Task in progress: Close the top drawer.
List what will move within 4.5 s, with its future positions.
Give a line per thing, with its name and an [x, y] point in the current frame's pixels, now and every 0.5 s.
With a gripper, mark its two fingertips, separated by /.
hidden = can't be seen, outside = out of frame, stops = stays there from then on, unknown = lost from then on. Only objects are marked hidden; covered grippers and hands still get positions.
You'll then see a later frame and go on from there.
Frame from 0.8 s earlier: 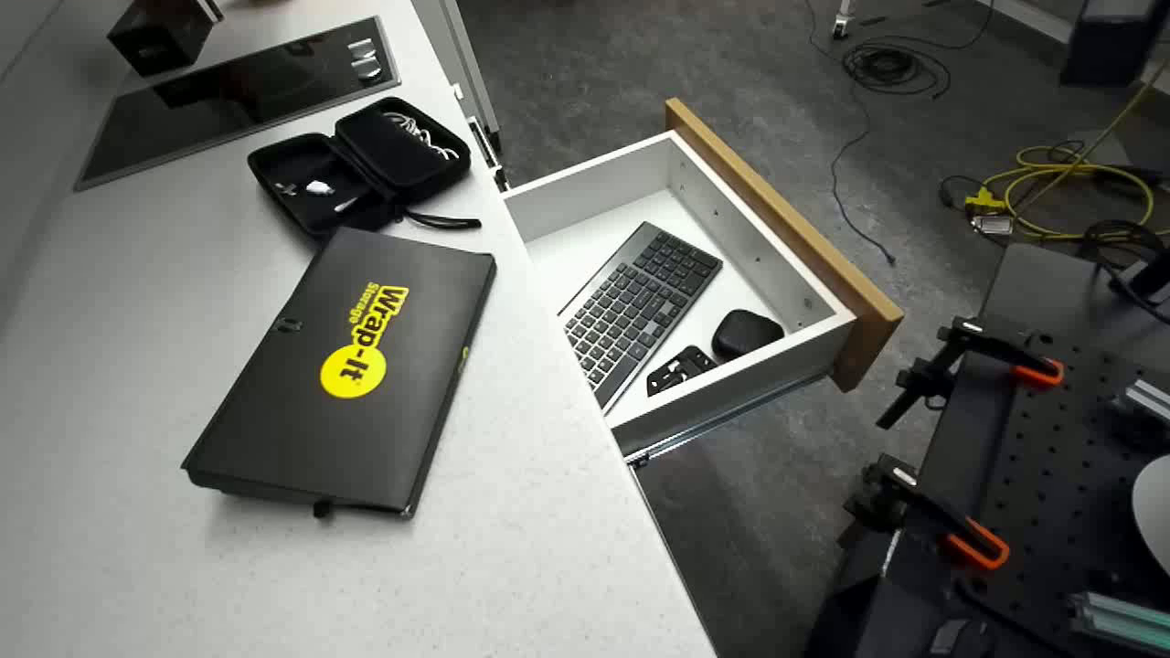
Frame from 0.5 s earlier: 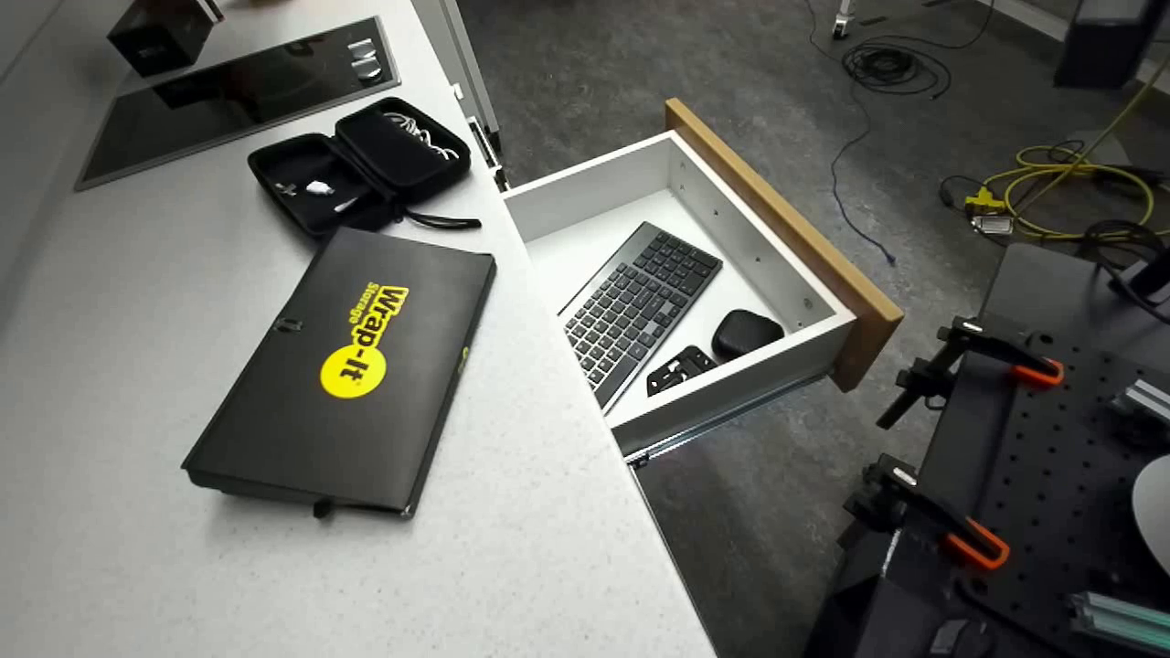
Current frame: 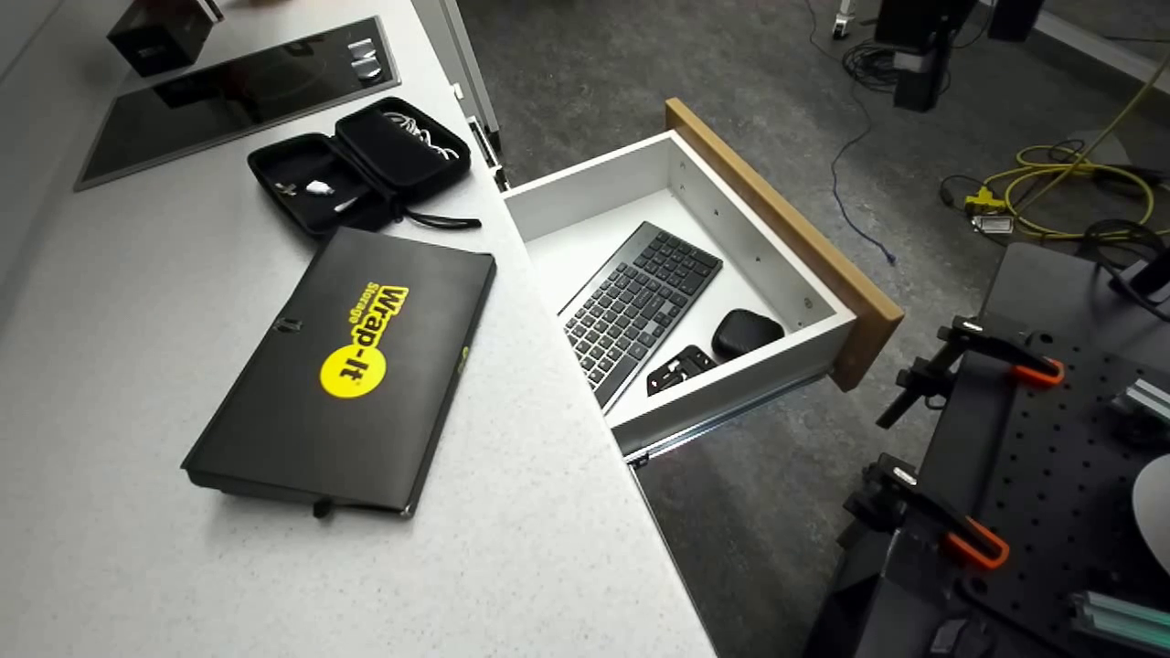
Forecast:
white drawer with wooden front: [673, 287] [673, 287] [673, 287] [673, 287] [652, 295] [614, 310] [575, 325] [557, 332] [518, 348] [468, 367]
gray keyboard: [618, 325] [618, 325] [618, 325] [618, 325] [597, 334] [557, 351] [517, 368] [500, 376] hidden hidden
small black rounded case: [746, 338] [746, 338] [746, 338] [746, 338] [724, 348] [683, 365] [642, 383] [624, 391] hidden hidden
black robot gripper: [912, 106]/[1007, 38] [882, 127]/[972, 78] [859, 134]/[948, 98] [834, 135]/[919, 111] [789, 154]/[867, 138] [729, 187]/[803, 172] [669, 220]/[739, 205] [645, 233]/[713, 222] [608, 251]/[675, 244] [559, 274]/[627, 271]

